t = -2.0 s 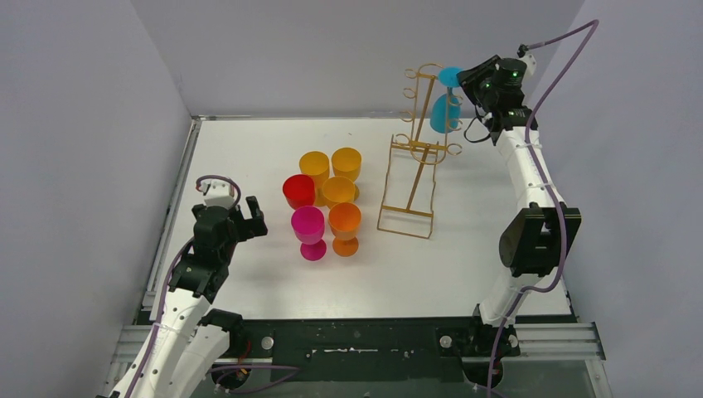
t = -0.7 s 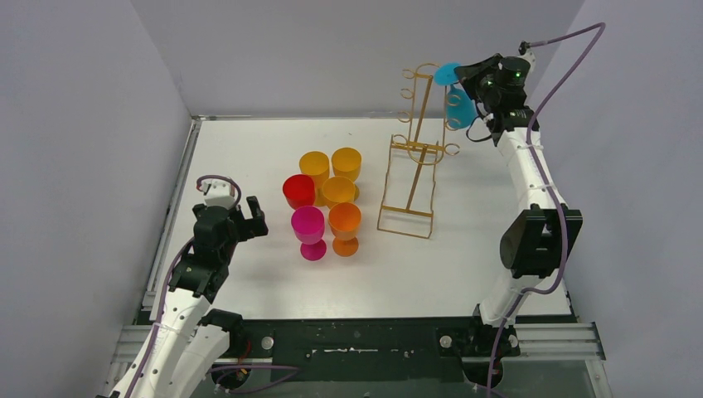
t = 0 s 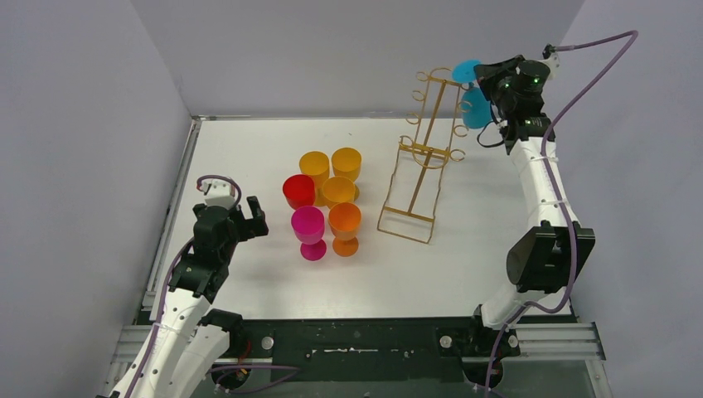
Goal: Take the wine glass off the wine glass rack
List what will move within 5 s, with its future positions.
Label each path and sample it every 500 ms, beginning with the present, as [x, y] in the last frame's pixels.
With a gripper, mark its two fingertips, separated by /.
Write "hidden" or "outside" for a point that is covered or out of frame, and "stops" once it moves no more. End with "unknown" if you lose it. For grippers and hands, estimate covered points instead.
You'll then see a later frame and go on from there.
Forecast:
blue wine glass: [473, 98] [478, 106] [484, 112] [494, 116] [502, 118] [505, 127] [503, 155] [482, 191] [448, 219] [414, 213] [433, 191]
gold wire glass rack: [425, 156] [426, 156] [429, 157] [433, 159] [436, 159] [436, 159] [436, 159] [436, 159] [436, 159] [437, 157] [442, 143]
robot's right gripper: [477, 68]/[478, 70] [480, 78]/[482, 80] [488, 81]/[489, 83] [499, 89]/[500, 91] [509, 91]/[509, 93] [518, 91]/[519, 93] [511, 131]/[513, 132] [483, 180]/[485, 181] [453, 202]/[454, 203] [415, 191]/[416, 192] [440, 163]/[440, 165]

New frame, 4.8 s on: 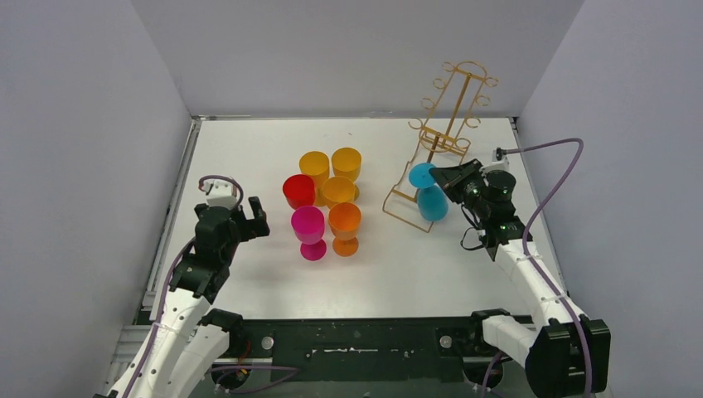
blue wine glass: [428, 192] [443, 187] [431, 213] [407, 213] [376, 226] [371, 223] [374, 223] [375, 222] [374, 219] [369, 222] [362, 228]
robot's left gripper: [229, 217]/[263, 212] [229, 218]/[264, 213] [254, 207]/[283, 208] [303, 213]/[318, 227] [338, 230]/[348, 247] [349, 226]/[355, 239] [367, 234]/[368, 238] [373, 233]/[374, 235] [373, 236]/[373, 237] [371, 248]/[371, 250] [357, 266]/[356, 268]
robot's right gripper: [432, 170]/[433, 172] [445, 165]/[446, 166] [430, 195]/[432, 196] [409, 202]/[410, 202] [376, 217]/[377, 216] [370, 214]/[371, 214] [375, 216]/[376, 215] [376, 217]/[377, 216] [376, 220]/[378, 218] [381, 218]/[387, 210] [407, 199]/[421, 194]

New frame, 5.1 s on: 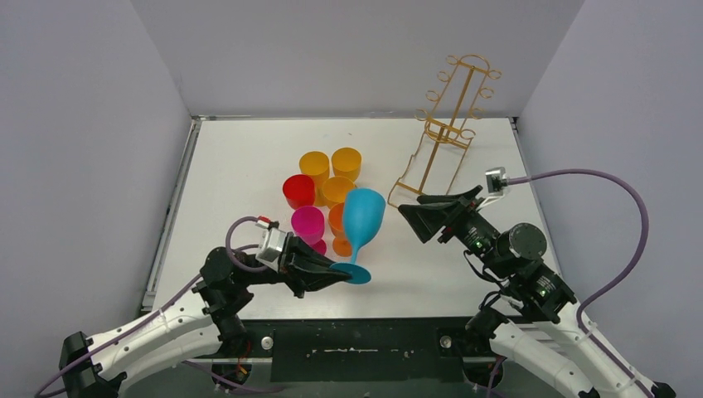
blue wine glass: [360, 230] [361, 247] [364, 254] [365, 254] [363, 250] [361, 250] [358, 253] [356, 257] [354, 257] [349, 256] [345, 255]
robot's left gripper: [351, 271]/[351, 274] [345, 296]/[344, 299] [346, 300]/[345, 303] [348, 295]/[347, 298] [341, 286]/[340, 289] [335, 289]/[334, 291] [332, 293]/[331, 296] [332, 289]/[327, 301] [333, 284]/[324, 305] [331, 275]/[322, 307] [294, 216]/[314, 251]
robot's right gripper: [399, 204]/[417, 195] [372, 225]/[383, 207] [379, 216]/[380, 209] [376, 226]/[377, 218] [373, 233]/[372, 223] [371, 230]/[370, 228] [368, 233]/[367, 232] [366, 235]/[365, 234] [364, 237]/[363, 236] [357, 242]/[357, 240] [346, 247]/[347, 245]

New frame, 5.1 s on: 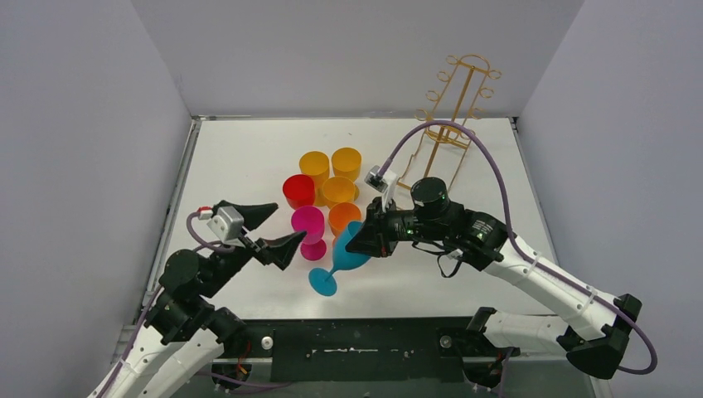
blue wine glass: [344, 255] [338, 265] [335, 269] [336, 268] [336, 263] [334, 258] stops
robot's left gripper: [277, 204]/[306, 229] [226, 200]/[265, 197] [227, 204]/[267, 201] [210, 205]/[247, 196] [211, 222]/[246, 213] stops
robot's right gripper: [347, 246]/[348, 245] [335, 263]/[337, 260] [325, 278]/[327, 275] [327, 274]/[329, 271] [320, 262]/[322, 259] [314, 258]/[317, 256] [309, 261]/[317, 255] [307, 266]/[315, 259] [310, 262]/[315, 258] [311, 263]/[315, 260] [304, 259]/[313, 253]

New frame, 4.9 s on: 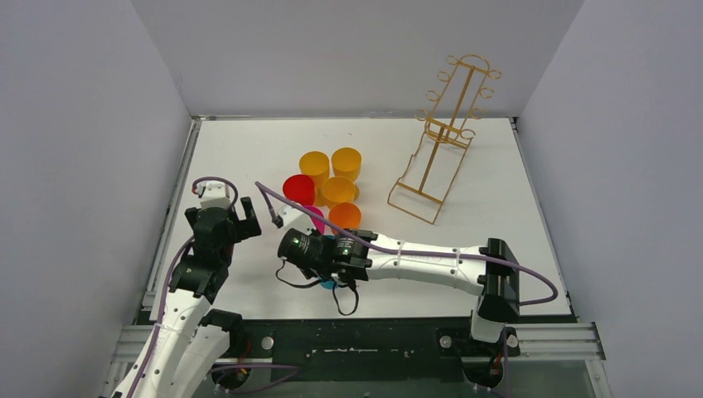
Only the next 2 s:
robot's left gripper: [215, 220]/[251, 214] [215, 220]/[251, 214] [219, 207]/[256, 202] [204, 203]/[242, 192] [203, 207]/[241, 194]
robot's right gripper: [305, 261]/[312, 255] [295, 241]/[321, 223] [397, 180]/[434, 180] [449, 186]/[487, 196] [437, 187]/[475, 197]

